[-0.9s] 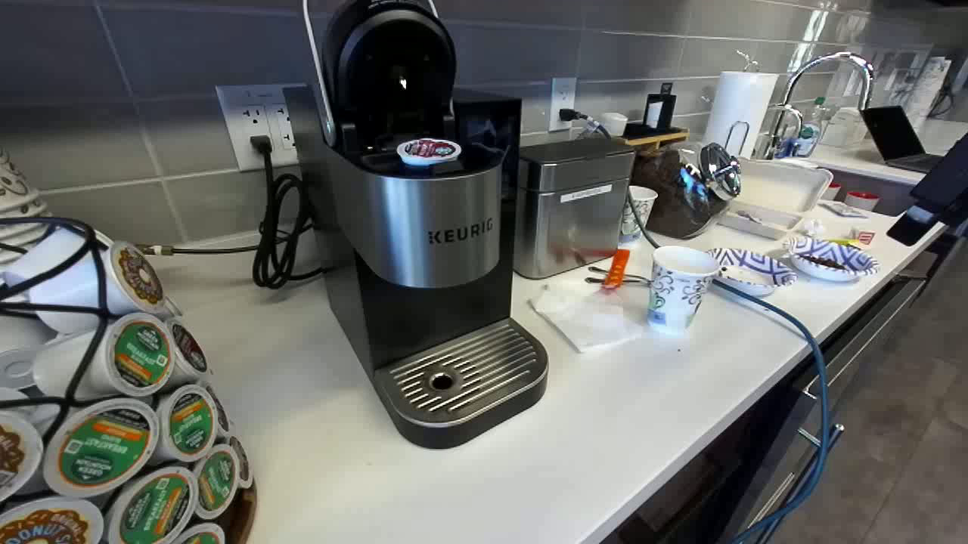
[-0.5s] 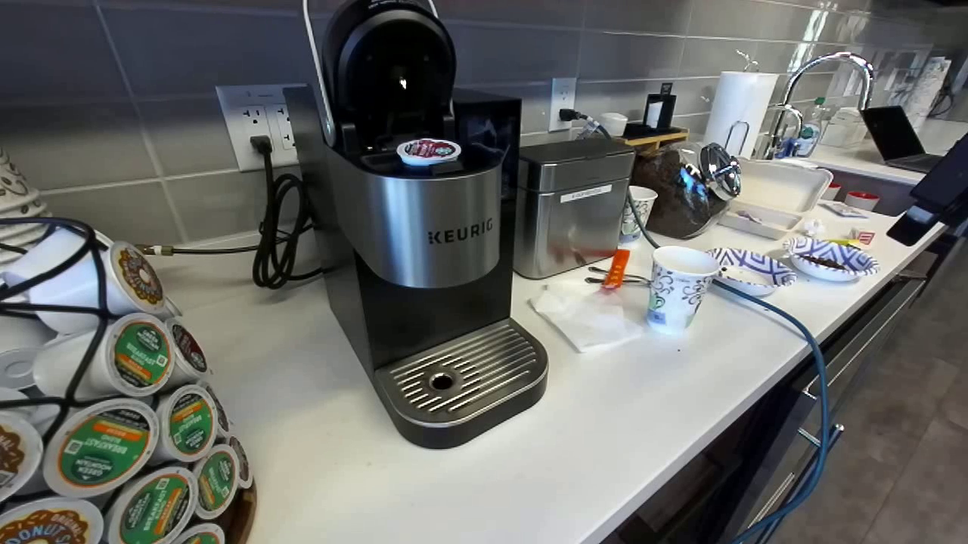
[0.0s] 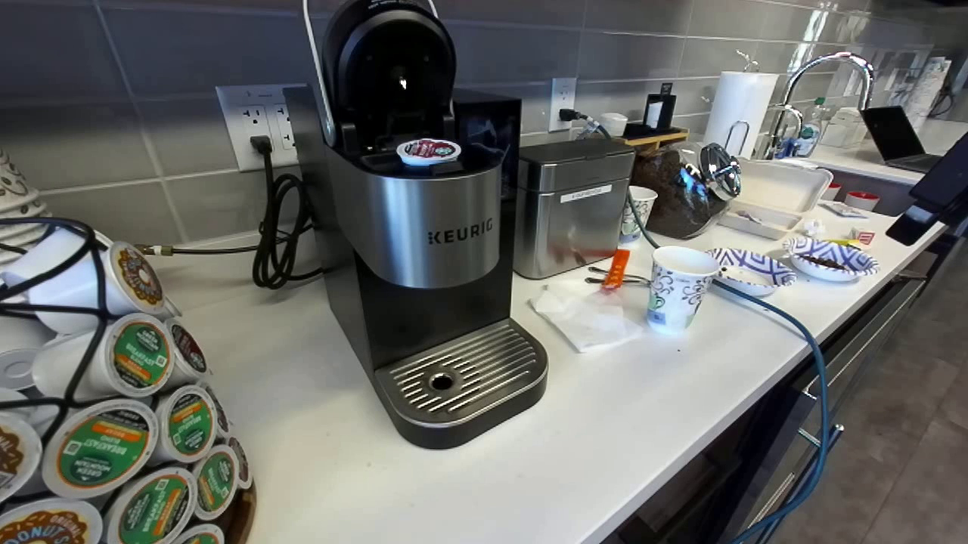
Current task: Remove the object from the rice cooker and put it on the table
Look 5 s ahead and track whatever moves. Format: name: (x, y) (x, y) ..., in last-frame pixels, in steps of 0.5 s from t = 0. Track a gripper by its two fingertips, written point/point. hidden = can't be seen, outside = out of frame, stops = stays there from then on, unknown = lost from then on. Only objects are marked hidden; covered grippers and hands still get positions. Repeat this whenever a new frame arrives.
black two-finger robot gripper: (894, 237)/(911, 245) (847, 70)/(898, 72) outside outside (578, 42)/(712, 44) (456, 104)/(580, 77) (407, 125)/(516, 89) (386, 143)/(487, 108) (381, 159)/(479, 129) (383, 159)/(473, 140) (386, 159)/(467, 150)

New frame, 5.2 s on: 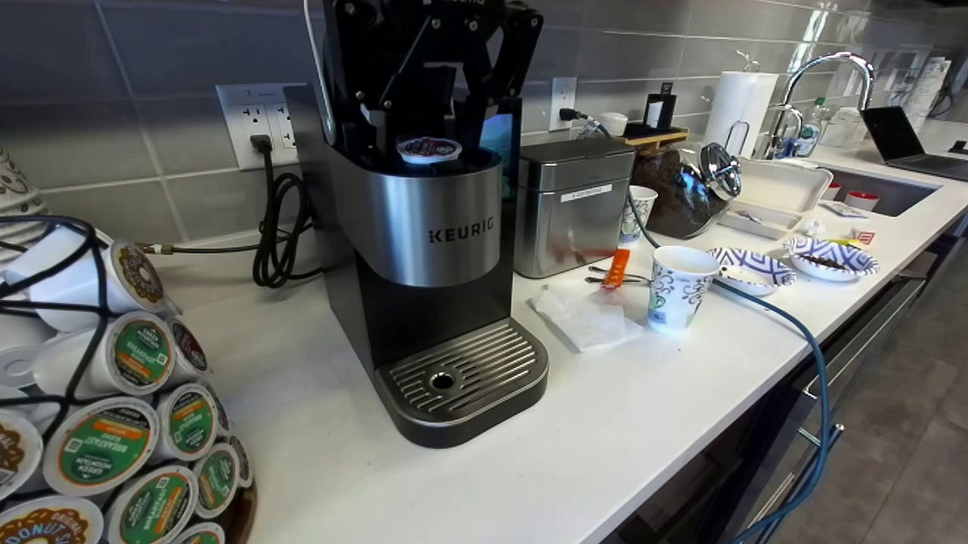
white coffee pod with red lid: (430, 159) (431, 158) (428, 148) (506, 139) (585, 131) (659, 127) (673, 196) (682, 259) (674, 298) (666, 338) (657, 361)
black two-finger robot gripper: (386, 159)/(466, 151) (395, 159)/(466, 153) (395, 144)/(460, 138) (475, 127)/(540, 124) (555, 111)/(620, 111) (630, 100)/(695, 103) (645, 173)/(705, 174) (655, 240)/(712, 240) (651, 281)/(703, 283) (646, 323)/(694, 326) (639, 348)/(685, 353)

